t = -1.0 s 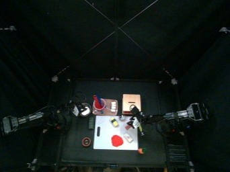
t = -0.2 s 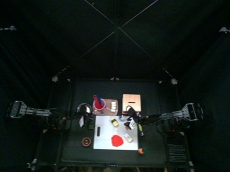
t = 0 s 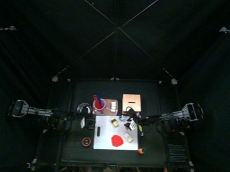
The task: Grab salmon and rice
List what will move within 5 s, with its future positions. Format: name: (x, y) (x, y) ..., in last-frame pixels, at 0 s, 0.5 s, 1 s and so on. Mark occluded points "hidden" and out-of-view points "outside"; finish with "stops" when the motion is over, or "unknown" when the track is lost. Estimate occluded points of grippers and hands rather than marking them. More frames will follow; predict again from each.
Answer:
robot's left gripper: (94, 121) (95, 122) (97, 124) (98, 123) stops
robot's right gripper: (127, 123) (127, 124) (130, 128) (132, 134) (129, 138) (129, 138) (128, 128) (129, 125) stops

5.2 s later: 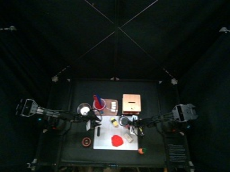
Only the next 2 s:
pink salmon slice: (129, 126) (121, 124) (113, 122) (112, 121) (111, 121)
robot's left gripper: (99, 123) (102, 122) (106, 121) (108, 122) (108, 121)
robot's right gripper: (129, 126) (122, 125) (116, 121) stops

